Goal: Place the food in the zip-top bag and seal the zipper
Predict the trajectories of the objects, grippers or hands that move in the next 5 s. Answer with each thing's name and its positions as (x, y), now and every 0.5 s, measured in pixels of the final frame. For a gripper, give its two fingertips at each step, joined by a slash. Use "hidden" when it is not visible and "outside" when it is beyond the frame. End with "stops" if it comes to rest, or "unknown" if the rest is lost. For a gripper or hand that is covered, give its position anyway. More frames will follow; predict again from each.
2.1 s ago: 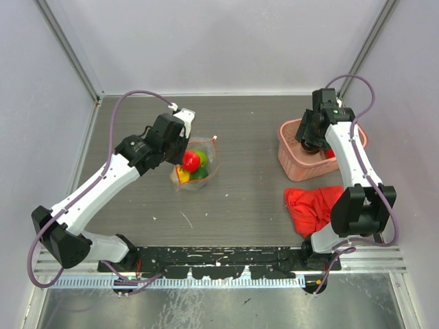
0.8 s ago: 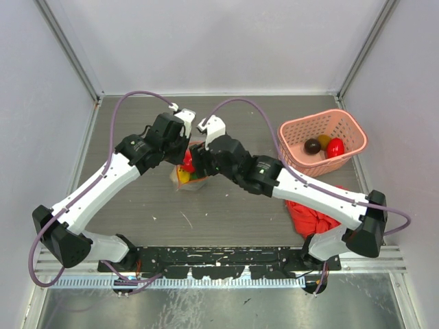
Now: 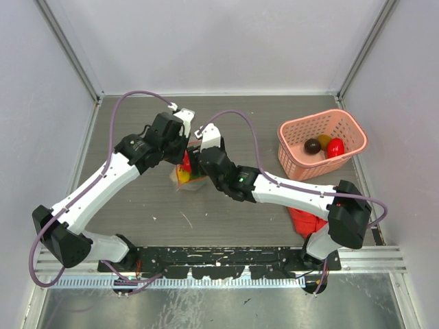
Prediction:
light green fruit: hidden hidden hidden hidden (199, 156) (206, 156) (207, 157) stops
yellow fruit: (182, 175) (182, 175) (182, 175) (182, 175) (183, 176) (193, 177) (190, 175) stops
robot's right gripper: (192, 158)/(210, 151) (193, 156)/(215, 149) (201, 157)/(223, 151) (214, 154)/(229, 151) (217, 146)/(218, 145) (226, 141)/(227, 140) (218, 144)/(223, 143) (236, 133)/(252, 131) (298, 127)/(320, 132) (322, 141)/(344, 148) (324, 141)/(346, 149)

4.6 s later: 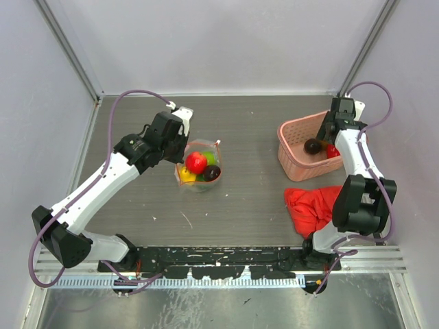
dark purple plum: (212, 173) (212, 173) (211, 174) (211, 176) (211, 176) (211, 176) (211, 177) (211, 177) (211, 178) (209, 182) hidden
red-yellow mango: (335, 149) (335, 150) (328, 152) (322, 155) (317, 156) (319, 155) (321, 143) (296, 136) (257, 142) (224, 152) (211, 162)
dark mangosteen: (312, 146) (311, 146) (308, 147) (305, 147) (300, 148) (297, 150) (297, 150) (297, 150) hidden (297, 150) (297, 150)
robot's left gripper: (182, 153)/(183, 153) (183, 153)/(183, 154) (182, 153)/(183, 153) (183, 153)/(183, 154) (183, 154)/(183, 154) (183, 154)/(183, 154) (184, 154)/(184, 154) (184, 154)/(184, 154) (184, 154)/(184, 154) (190, 152)/(190, 152) (192, 156)/(193, 156)
robot's right gripper: (326, 140)/(348, 148) (322, 143)/(344, 151) (320, 146)/(337, 152) (317, 150)/(336, 157) (310, 158)/(329, 165) (311, 156)/(328, 162) (320, 134)/(338, 143) (298, 120)/(317, 130) (250, 126)/(270, 132) (213, 143)/(233, 144) (198, 158)/(217, 157)

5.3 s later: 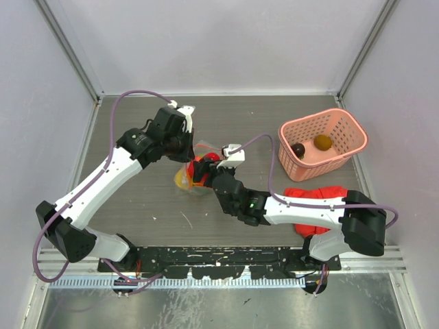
red-yellow mango: (205, 169) (196, 178) (193, 182) (193, 183) (193, 183) (200, 184) (199, 183) (194, 182) stops
yellow fruit: (183, 179) (183, 179) (183, 179) (183, 179) (186, 178) (192, 186) (189, 185) (184, 181) stops
robot's right gripper: (195, 162)/(214, 161) (190, 166)/(214, 165) (199, 154)/(224, 154) (214, 158)/(231, 158) (216, 146)/(217, 146) (225, 139)/(225, 139) (220, 140)/(232, 138) (251, 125)/(273, 126) (295, 133)/(316, 141) (295, 143)/(313, 151) (290, 145)/(307, 152)

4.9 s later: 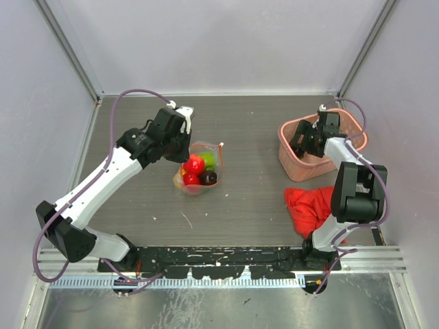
dark purple plum: (209, 178) (208, 178) (208, 178) (208, 178) (208, 178) (208, 178) (208, 177) (209, 176) (210, 176) (210, 176) (217, 172)
red-yellow mango: (192, 182) (191, 182) (191, 182) (191, 182) (191, 182) (191, 182) (192, 182) (194, 183) (194, 183) (194, 183) (205, 182)
dark mangosteen: (297, 150) (299, 149) (302, 145) hidden hidden hidden hidden (204, 162) (205, 161) (205, 160) (214, 152)
red apple: (194, 164) (193, 164) (193, 164) (193, 164) (193, 164) (193, 164) (193, 165) (193, 165) (193, 164) (193, 164) (203, 163)
yellow fruit: (182, 180) (182, 179) (182, 179) (182, 179) (182, 179) (182, 179) (182, 180) (182, 182) (182, 182) (182, 182) (200, 189)
robot's right gripper: (291, 144)/(308, 152) (290, 149)/(304, 155) (293, 145)/(308, 151) (289, 129)/(306, 134) (238, 139)/(256, 136) (195, 159)/(210, 151) (194, 159)/(209, 152) (194, 155)/(214, 147) (207, 152)/(226, 145) (222, 157)/(223, 157) (223, 144)/(223, 144)

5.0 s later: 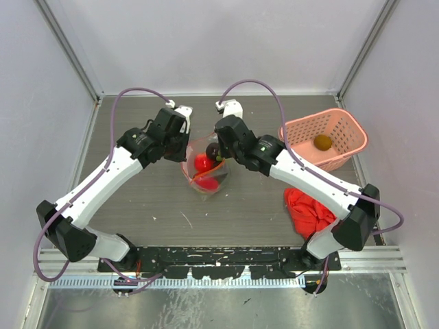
clear zip-top bag: (206, 166) (204, 167) (200, 168) stops
dark purple plum: (218, 172) (213, 173) (209, 177) (209, 177) stops
red-yellow mango: (206, 182) (200, 184) (193, 183) (192, 183) stops
dark mangosteen: (215, 151) (211, 156) (211, 162) stops
red apple: (204, 162) (195, 166) (191, 163) stops
yellow fruit: (202, 189) (190, 186) (182, 181) stops
robot's right gripper: (224, 144)/(224, 144) (229, 147)/(231, 147) (243, 134)/(262, 132) (297, 126)/(319, 133) (315, 134)/(337, 144) (312, 133)/(332, 141) (307, 137)/(327, 144) (305, 142)/(323, 149) (306, 142)/(322, 148) stops

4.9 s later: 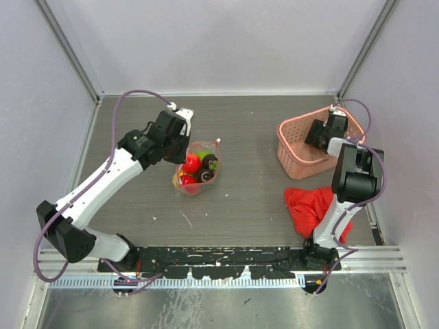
dark purple plum: (206, 176) (206, 176) (206, 176) (206, 176) (206, 176) (207, 177) (208, 178) (210, 179) (209, 183) stops
brown kiwi: hidden hidden hidden hidden (209, 157) (202, 164) (203, 166) (205, 166) (206, 169) stops
robot's left gripper: (184, 157)/(184, 157) (184, 157)/(184, 157) (185, 157)/(185, 157) (185, 157)/(186, 157) (186, 157)/(186, 157) (186, 158)/(187, 158) (186, 157)/(187, 158) (191, 157)/(191, 157) (196, 160)/(196, 160) stops
robot's right gripper: (309, 140)/(324, 145) (306, 133)/(322, 137) (304, 123)/(322, 127) (255, 131)/(274, 130) (203, 155)/(221, 147) (192, 165)/(212, 155) (193, 161)/(215, 149) (220, 152)/(238, 136) (235, 159)/(245, 139) (231, 167)/(234, 150) (227, 161)/(227, 158)

